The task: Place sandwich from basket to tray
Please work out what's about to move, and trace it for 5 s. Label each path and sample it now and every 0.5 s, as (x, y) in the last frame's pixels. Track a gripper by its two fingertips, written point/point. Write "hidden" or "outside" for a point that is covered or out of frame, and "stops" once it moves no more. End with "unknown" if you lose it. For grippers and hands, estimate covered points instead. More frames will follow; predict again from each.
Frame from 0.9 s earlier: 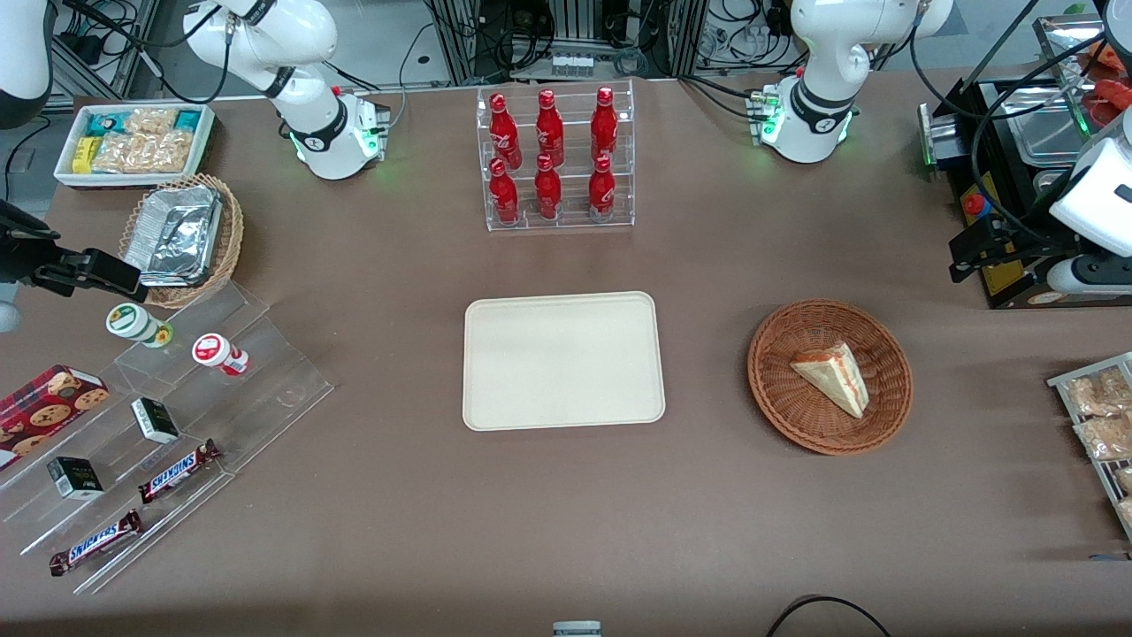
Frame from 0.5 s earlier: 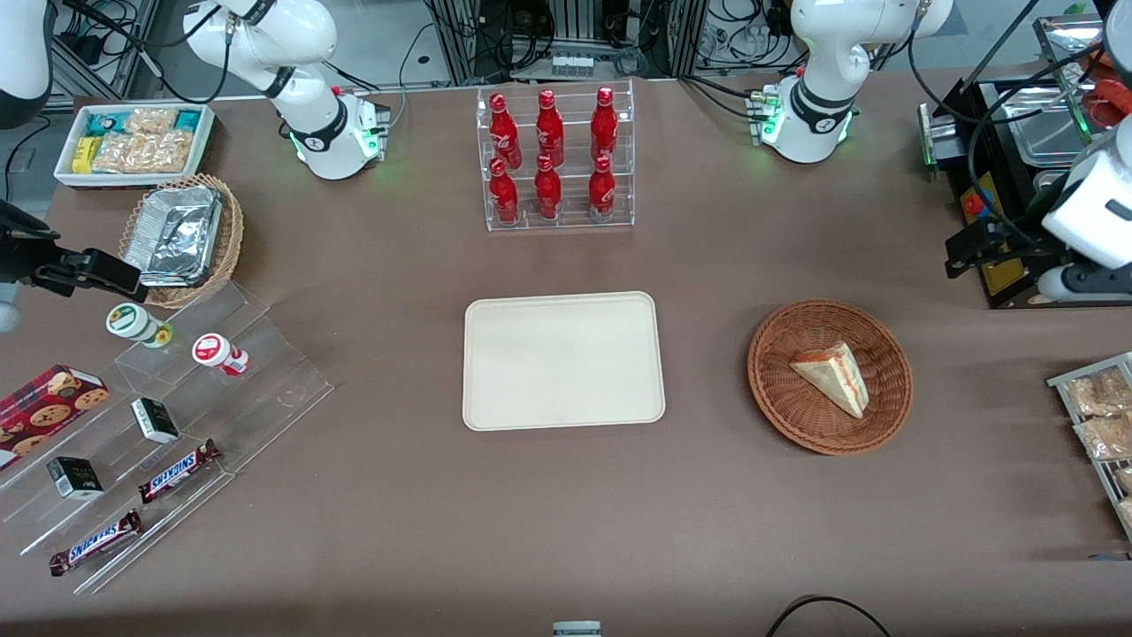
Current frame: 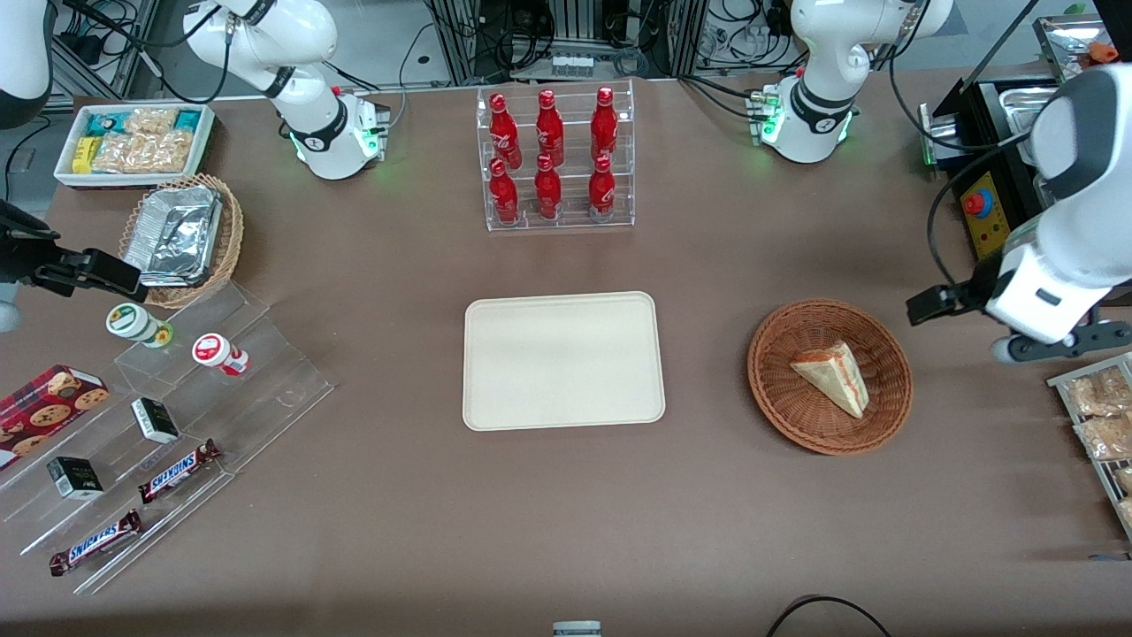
triangular sandwich: (835, 377) (835, 377) (835, 377) (835, 377) (835, 377) (836, 379) (824, 382) (775, 376) (677, 368) (596, 365) (572, 361)
gripper: (916, 317)/(980, 306) (880, 354)/(930, 332) (845, 366)/(884, 339) (831, 370)/(868, 343) (824, 373)/(860, 347) (827, 370)/(844, 358) (840, 369)/(848, 363) (790, 356)/(798, 352) (666, 339)/(675, 338) (591, 344)/(599, 343) (566, 341)/(574, 341)

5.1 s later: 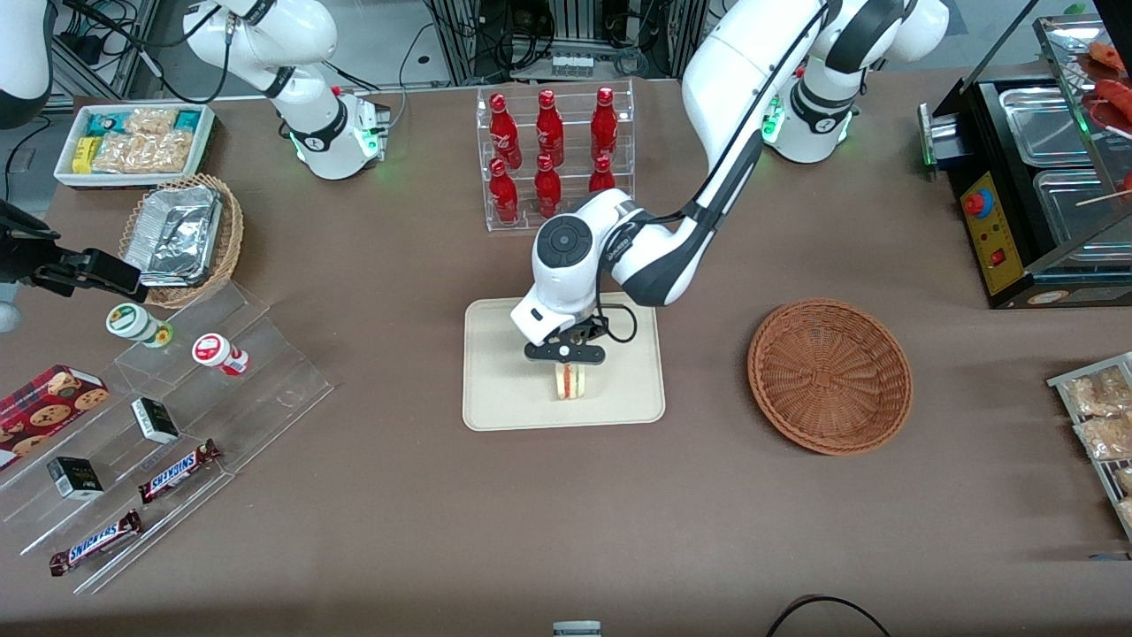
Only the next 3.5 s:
gripper: (567, 342)/(575, 342) (559, 342)/(572, 343) (542, 342)/(588, 344) (610, 349)/(669, 342) (762, 333)/(829, 321) (877, 310)/(946, 304) (918, 293)/(987, 288) (919, 287)/(987, 279)

